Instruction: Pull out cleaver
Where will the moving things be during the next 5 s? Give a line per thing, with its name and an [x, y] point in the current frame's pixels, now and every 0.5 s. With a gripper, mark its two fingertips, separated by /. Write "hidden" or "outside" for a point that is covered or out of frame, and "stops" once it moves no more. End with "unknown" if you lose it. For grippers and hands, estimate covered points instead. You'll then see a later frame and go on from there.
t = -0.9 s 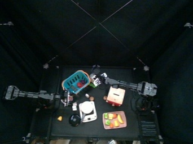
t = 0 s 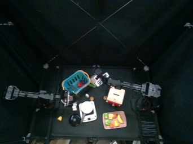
pale pink knife block: [94, 80] [93, 79] [94, 79] [94, 79] [94, 79] [94, 77] [95, 76] [94, 76] [94, 77] stops
robot's right gripper: [96, 79]/[97, 77] [94, 77]/[95, 76] [94, 79]/[95, 77] [96, 78]/[98, 76] [96, 76]/[98, 75] [97, 74]/[98, 72] [96, 73]/[98, 71] [94, 75]/[96, 74] [96, 76]/[97, 75] [98, 76]/[99, 75] [102, 77]/[103, 75]

